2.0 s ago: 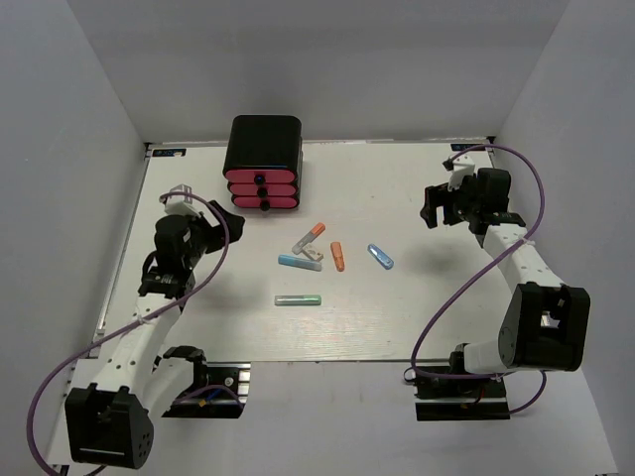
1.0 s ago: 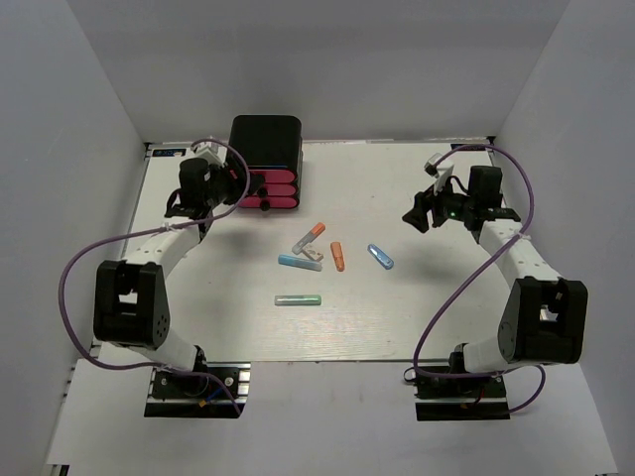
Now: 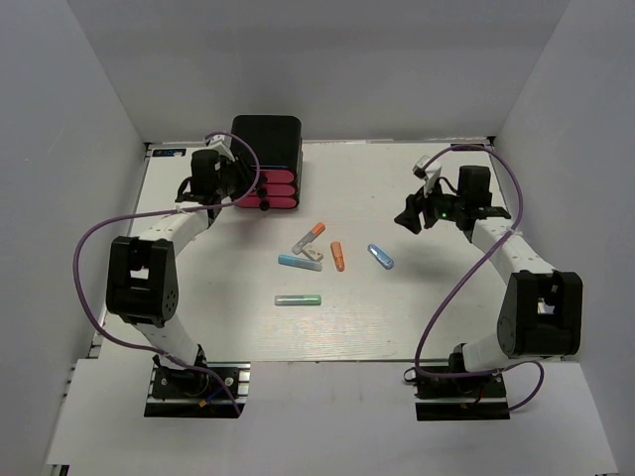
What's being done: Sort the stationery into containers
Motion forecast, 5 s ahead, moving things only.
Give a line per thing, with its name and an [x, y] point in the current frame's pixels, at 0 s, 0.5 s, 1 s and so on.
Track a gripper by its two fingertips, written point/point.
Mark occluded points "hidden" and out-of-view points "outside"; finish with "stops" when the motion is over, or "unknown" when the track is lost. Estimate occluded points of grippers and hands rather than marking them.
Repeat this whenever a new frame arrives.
pink top drawer: [260, 176] [259, 186] stops
blue correction tape: [380, 256] [380, 256] [380, 256] [378, 261] [323, 198] [270, 181] [254, 186] stops
robot's left gripper: [257, 181]/[264, 179] [253, 202]/[263, 199] [241, 212]/[259, 209] [234, 239]/[253, 236] [237, 263]/[253, 256] [237, 266]/[253, 258] [237, 268]/[253, 260] [244, 262]/[250, 259] [242, 266]/[257, 258] [240, 270]/[255, 261] [239, 271]/[255, 262]
robot's right gripper: [394, 219]/[407, 205] [372, 239]/[384, 225] [374, 253]/[387, 240] [377, 264]/[382, 258] [329, 196]/[329, 187] [259, 180]/[260, 170] [253, 181]/[257, 165] [298, 165]/[298, 165] [338, 254]/[352, 241] [330, 257]/[345, 248] [335, 254]/[340, 251]

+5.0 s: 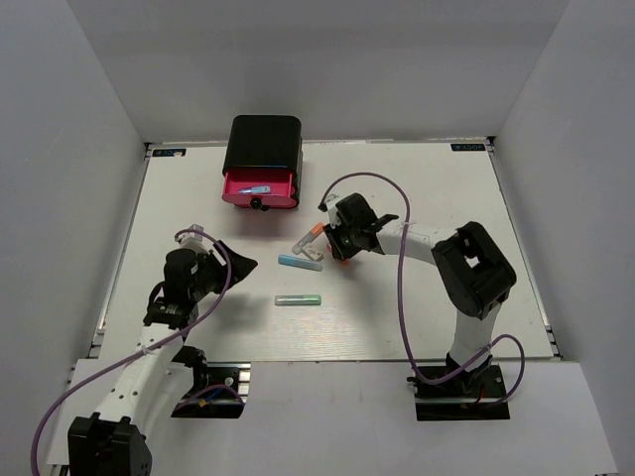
pink top drawer: [258, 188] [258, 188] [258, 188] [258, 188] [258, 188] [262, 183] [267, 177] stops
orange correction tape: [337, 254] [298, 199] [259, 178] [262, 195] [262, 195] hidden hidden hidden hidden hidden hidden
robot's left gripper: [239, 271]/[255, 262] [240, 266]/[256, 257] [240, 266]/[255, 257] [249, 244]/[249, 244] [251, 210]/[252, 209] [249, 195]/[255, 190] [245, 195]/[260, 182] [242, 195]/[260, 177] [233, 202]/[251, 181] [230, 200]/[247, 178] [234, 198]/[245, 187]
robot's right gripper: [335, 254]/[340, 250] [289, 195]/[292, 187] [257, 183]/[260, 170] [286, 166]/[287, 163] [341, 207]/[341, 207] [349, 212]/[349, 212] [352, 215]/[352, 215] [353, 220]/[353, 220] [355, 220]/[355, 220] [356, 224]/[356, 224] [358, 228]/[358, 228]

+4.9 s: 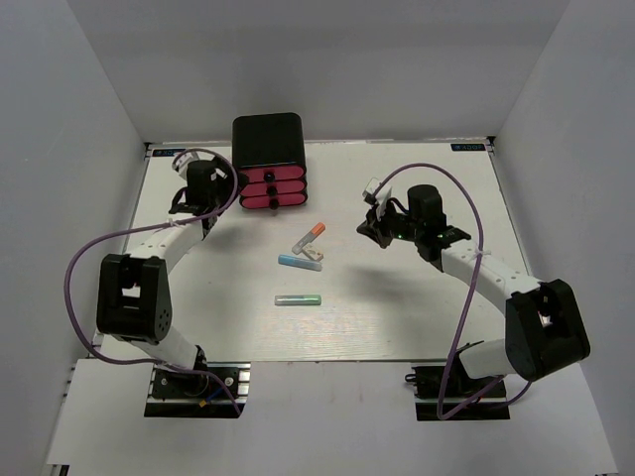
pink middle drawer: [272, 187] [272, 187] [272, 187] [272, 187] [272, 192] [270, 202] stops
blue highlighter: [300, 263] [300, 263] [300, 263] [300, 263] [300, 263] [300, 263] [300, 263] [300, 263] [300, 257] [300, 239] [280, 208]
robot's left gripper: [230, 196]/[246, 178] [250, 202]/[257, 196] [263, 203]/[274, 193] [268, 191]/[274, 186] [267, 197]/[273, 192] [256, 223]/[270, 212] [247, 227]/[250, 225] [238, 270]/[250, 263] [244, 268]/[257, 265] [251, 270]/[263, 270] [261, 276]/[274, 276]
robot's right gripper: [357, 228]/[357, 228] [358, 230]/[358, 230] [359, 229]/[359, 229] [360, 227]/[360, 227] [358, 230]/[358, 230] [345, 242]/[347, 233] [321, 274]/[318, 262] [302, 269]/[301, 256] [297, 268]/[296, 262] [300, 253]/[300, 248] [270, 201]/[270, 195]

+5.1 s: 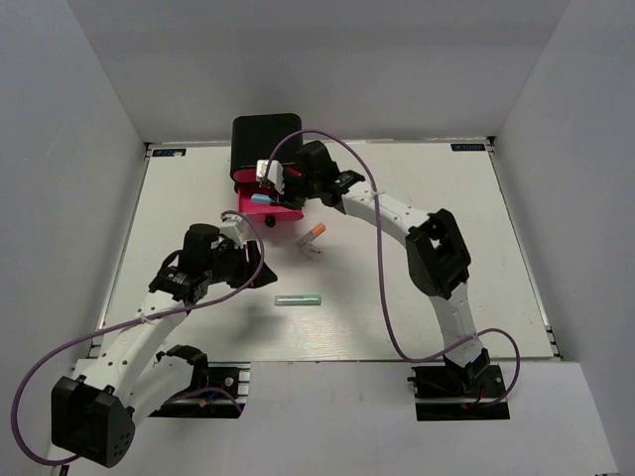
green highlighter: [298, 300] [298, 300] [298, 300] [297, 300] [296, 297] [291, 236] [278, 209] [270, 199] [271, 201] [274, 205] [275, 205]
robot's left gripper: [265, 275]/[277, 277] [282, 287]/[295, 291] [294, 286]/[311, 301] [295, 286]/[310, 306] [301, 290]/[306, 295] [289, 206]/[297, 208] [272, 202]/[278, 197] [261, 202]/[263, 195] [261, 200]/[263, 185] [262, 181]/[264, 174] [232, 244]/[244, 225]
robot's right gripper: [270, 203]/[271, 198] [272, 203]/[274, 193] [337, 179]/[342, 169] [355, 211]/[361, 201] [360, 215]/[366, 206] [364, 226]/[369, 215] [365, 229]/[370, 218] [366, 228]/[371, 218] [367, 236]/[373, 223] [360, 247]/[360, 222] [328, 230]/[320, 211]

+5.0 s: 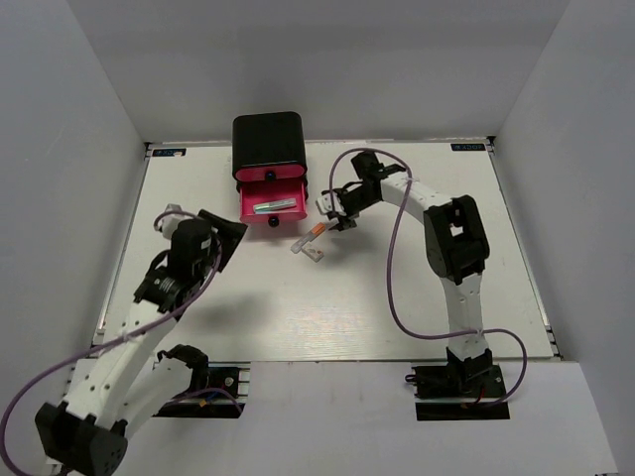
orange-capped highlighter: [309, 238] [309, 238] [307, 237] [307, 237] [319, 244] [311, 208] [276, 194] [276, 208] [276, 211] hidden hidden
white eraser: [313, 253] [313, 253] [313, 253] [314, 255] [321, 267] stops
robot's left gripper: [232, 245]/[244, 225] [218, 270]/[231, 248] [218, 274]/[232, 253] [220, 274]/[233, 253] [232, 267]/[245, 247] [240, 268]/[254, 249] [248, 270]/[263, 254] [267, 260]/[267, 260] [276, 235]/[276, 235] [275, 230]/[280, 220] [269, 215]/[275, 198]
robot's right gripper: [328, 230]/[320, 211] [322, 244]/[313, 226] [319, 241]/[311, 223] [318, 236]/[314, 230] [333, 245]/[330, 239] [325, 211]/[323, 203] [287, 199]/[286, 192] [286, 196]/[286, 184] [329, 186]/[329, 186] [346, 187]/[346, 187] [356, 190]/[356, 190]

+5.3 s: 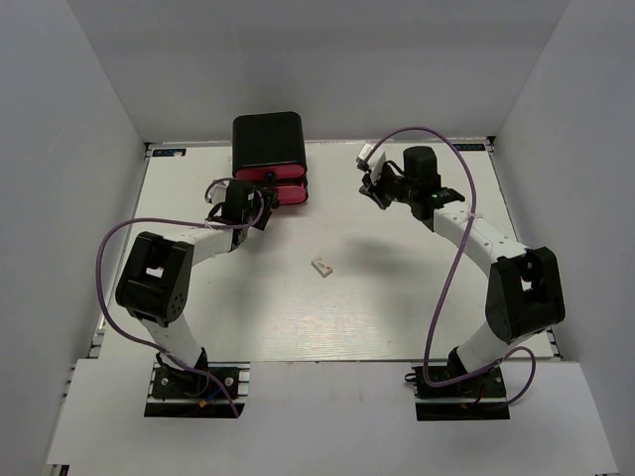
robot's right gripper: [360, 189]/[360, 189] [366, 191]/[366, 191] [367, 193]/[367, 193] [368, 195]/[368, 195] [370, 195]/[370, 195] [372, 199]/[372, 199] [373, 200]/[373, 200] [373, 200]/[373, 200] [375, 201]/[375, 201] stops

